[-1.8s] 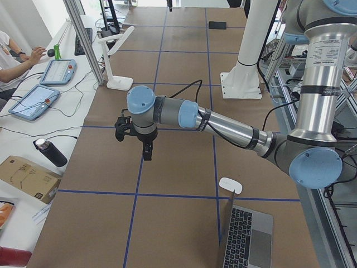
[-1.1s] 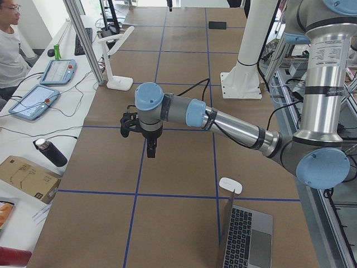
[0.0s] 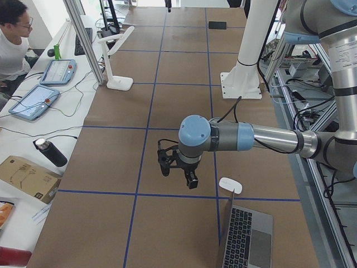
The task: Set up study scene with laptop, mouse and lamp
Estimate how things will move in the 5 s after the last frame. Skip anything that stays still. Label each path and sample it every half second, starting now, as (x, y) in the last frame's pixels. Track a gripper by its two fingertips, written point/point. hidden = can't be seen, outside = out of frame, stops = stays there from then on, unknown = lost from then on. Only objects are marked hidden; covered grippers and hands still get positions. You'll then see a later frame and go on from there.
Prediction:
grey laptop: (245, 237) (245, 237) (245, 237) (244, 239) (240, 241) (236, 244) (220, 231) (188, 194) (156, 157) (151, 120) (161, 90)
robot's left gripper: (188, 184)/(183, 163) (219, 210)/(204, 189) (234, 219)/(214, 203) (240, 230)/(219, 216) (239, 237)/(219, 223) (231, 232)/(223, 226) (216, 212)/(215, 211) (184, 190)/(183, 189) (142, 135)/(141, 134) (139, 84)/(138, 84) (152, 58)/(151, 57)
robot's right gripper: (169, 13)/(167, 8) (170, 15)/(167, 11) (171, 17)/(168, 13) (172, 18)/(169, 15) stops

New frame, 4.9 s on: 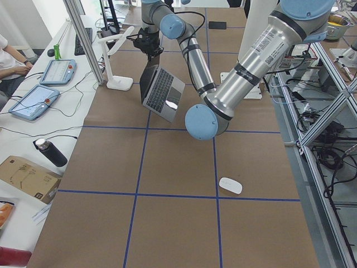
grey laptop: (161, 91) (162, 86) (163, 82) (161, 82) stops
robot's left gripper: (150, 61)/(149, 61) (154, 55)/(154, 54) (150, 55)/(150, 55) (145, 58)/(145, 58) (146, 61)/(145, 61) (151, 62)/(143, 60) (163, 70)/(152, 65) (173, 83)/(162, 74) (174, 101)/(168, 90) (162, 119)/(161, 106) (154, 128)/(156, 114)
robot's right gripper: (173, 21)/(170, 17) (173, 21)/(170, 17) (173, 22)/(170, 18) (173, 22)/(170, 18) (173, 22)/(170, 18) (173, 22)/(170, 18) (172, 22)/(170, 18) (172, 22)/(170, 18) (175, 20)/(172, 16) (182, 20)/(180, 16) (195, 21)/(191, 18)

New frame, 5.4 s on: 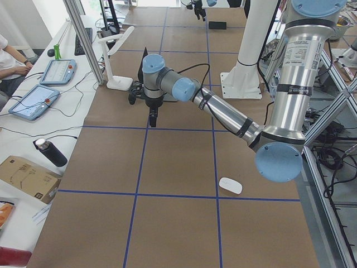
black mouse pad: (218, 25) (218, 25) (218, 25) (218, 25) (218, 25) (219, 26) (219, 26) (219, 26) (218, 27) (216, 29) (207, 30)
robot's left gripper: (153, 127)/(155, 112) (153, 123)/(155, 109) (153, 121)/(155, 107) (154, 119)/(155, 105) (154, 117)/(156, 103) stops
robot's right gripper: (204, 22)/(199, 20) (210, 25)/(205, 25) (212, 25)/(207, 26) (215, 24)/(209, 25) (216, 24)/(211, 25) (216, 24)/(211, 25) (215, 25)/(212, 26) (214, 26)/(212, 26) (213, 28)/(213, 28) (211, 28)/(211, 28) (203, 27)/(203, 28)

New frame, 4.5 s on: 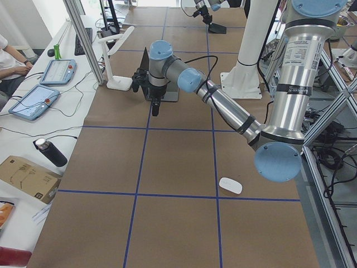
black mouse pad: (217, 28) (208, 30) (198, 31) (188, 31) (177, 31) (173, 33) (171, 35) (167, 45) (165, 51) (164, 55) (163, 58)
robot's right gripper: (211, 28)/(211, 28) (204, 27)/(204, 28) (192, 28)/(192, 28) (180, 29)/(180, 29) (174, 26)/(174, 26) (171, 23)/(171, 23) (168, 30)/(168, 30) (163, 40)/(163, 40) (157, 47)/(157, 47) (155, 51)/(156, 51) (151, 52)/(155, 48)

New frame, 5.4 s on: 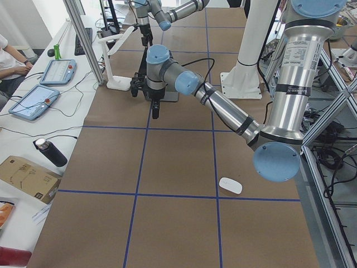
robot's left gripper: (155, 118)/(155, 104) (155, 118)/(155, 104) (157, 129)/(161, 114) (174, 160)/(180, 144) (197, 177)/(203, 161) (207, 185)/(214, 170) (208, 188)/(214, 173) (214, 188)/(221, 173) (220, 190)/(226, 175) (222, 191)/(228, 176) (224, 191)/(230, 177)
robot's right gripper: (147, 52)/(151, 47) (151, 46)/(154, 42) (157, 32)/(160, 29) (167, 24)/(168, 19) stops

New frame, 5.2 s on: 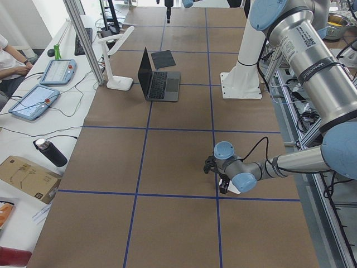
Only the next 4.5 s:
white computer mouse: (230, 185) (230, 185) (228, 180) (220, 165) (213, 150) (203, 120) (193, 88) (184, 69) (176, 57) (168, 55)
robot's left gripper: (225, 191)/(231, 177) (227, 192)/(232, 178) (227, 189)/(231, 180) (222, 178)/(226, 169) (211, 157)/(215, 149) (200, 126)/(204, 118) (191, 92)/(194, 85) (183, 68)/(184, 63) (174, 60)/(175, 55) (167, 59)/(168, 55)

